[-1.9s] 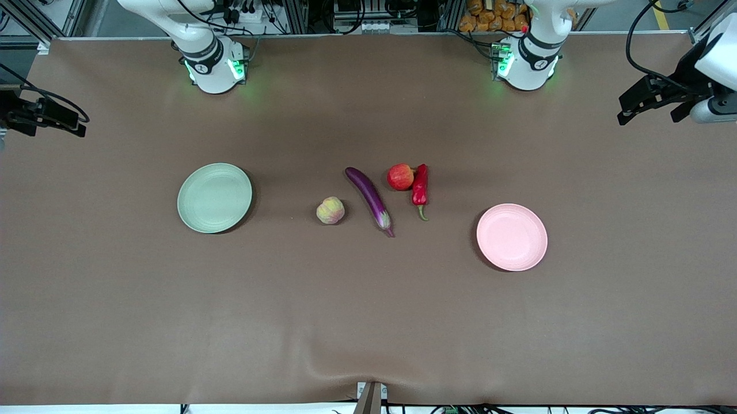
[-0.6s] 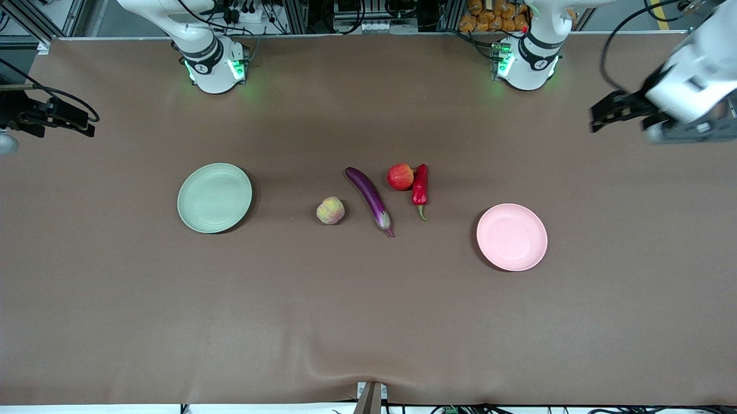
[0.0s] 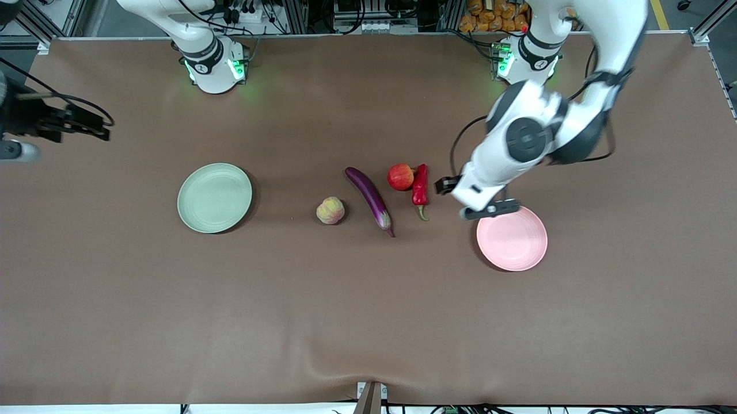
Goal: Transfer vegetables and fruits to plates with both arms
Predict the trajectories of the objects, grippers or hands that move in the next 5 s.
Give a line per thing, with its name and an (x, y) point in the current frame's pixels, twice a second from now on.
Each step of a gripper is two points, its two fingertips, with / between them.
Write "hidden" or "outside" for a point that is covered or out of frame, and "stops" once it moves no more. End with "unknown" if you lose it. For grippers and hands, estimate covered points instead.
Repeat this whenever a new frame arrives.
red chili pepper: (420, 189) (420, 189) (420, 189) (446, 197) (538, 225) (544, 236) (536, 239) (526, 237) hidden (525, 239) (525, 239)
red pomegranate: (401, 177) (401, 177) (401, 177) (401, 177) (401, 177) (401, 177) (401, 177) (401, 177) (398, 184) (350, 198) (265, 212)
robot's left gripper: (445, 191)/(478, 186) (413, 197)/(441, 193) (412, 197)/(431, 193) (432, 207)/(444, 204) (535, 241)/(549, 239) (539, 255)/(553, 253) (530, 255)/(543, 253) (522, 253)/(546, 248) (501, 247)/(532, 238) (457, 235)/(485, 220) (393, 218)/(417, 200)
robot's right gripper: (63, 138)/(107, 136) (144, 172)/(183, 169) (206, 185)/(239, 180) (268, 186)/(298, 180) (329, 183)/(359, 183) (383, 172)/(411, 181) (385, 173)/(412, 183) (388, 174)/(414, 183) (392, 176)/(415, 184) (349, 188)/(376, 198) (245, 205)/(275, 211)

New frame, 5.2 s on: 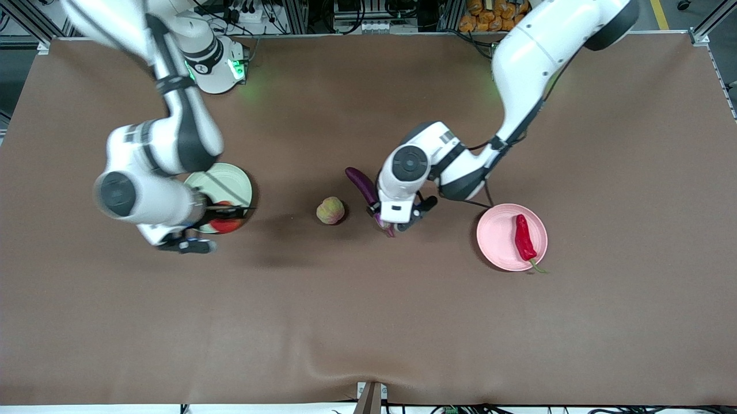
purple eggplant: (371, 199) (377, 204) (383, 209) (412, 217) (470, 229) (505, 238) (507, 240) (510, 242) stops
red pomegranate: (225, 217) (211, 211) (197, 205) (189, 201) stops
robot's left gripper: (376, 210)/(396, 193) (363, 210)/(379, 196) (364, 210)/(373, 203) (412, 221)/(422, 216) (483, 242)/(495, 239) (501, 249)/(513, 247) (504, 251)/(515, 248) (501, 253)/(522, 248) (526, 255)/(561, 245) (566, 230)/(607, 222) (589, 174)/(637, 168)
robot's right gripper: (210, 214)/(239, 215) (158, 213)/(184, 211) (171, 205)/(196, 201) (176, 200)/(200, 194) (167, 216)/(194, 206) (248, 221)/(274, 212) (299, 214)/(328, 210) (311, 216)/(340, 209) (315, 217)/(343, 208) (316, 218)/(343, 210) (310, 221)/(335, 214)

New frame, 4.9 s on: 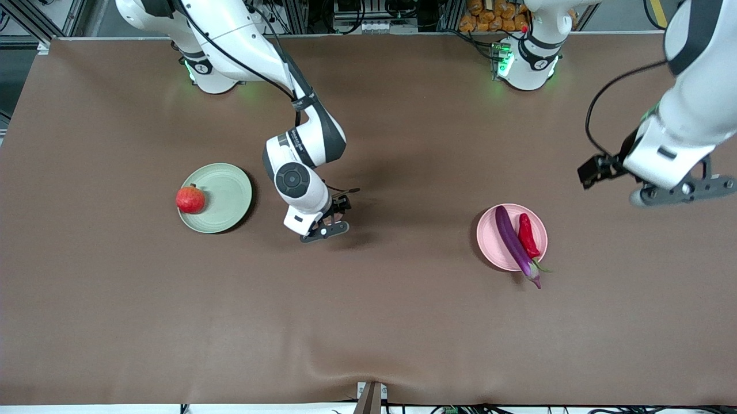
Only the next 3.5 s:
robot's left gripper: (586, 187)/(633, 180) (608, 147)/(658, 143) (610, 144)/(659, 140) (617, 139)/(666, 135) (622, 119)/(672, 114) (623, 114)/(674, 109) (620, 113)/(669, 108) (626, 109)/(677, 105)
robot's right gripper: (316, 219)/(341, 212) (253, 226)/(279, 219) (200, 214)/(223, 207) (201, 212)/(226, 204) (149, 216)/(179, 207) (85, 195)/(122, 189) (50, 137)/(93, 136) (37, 125)/(82, 125)

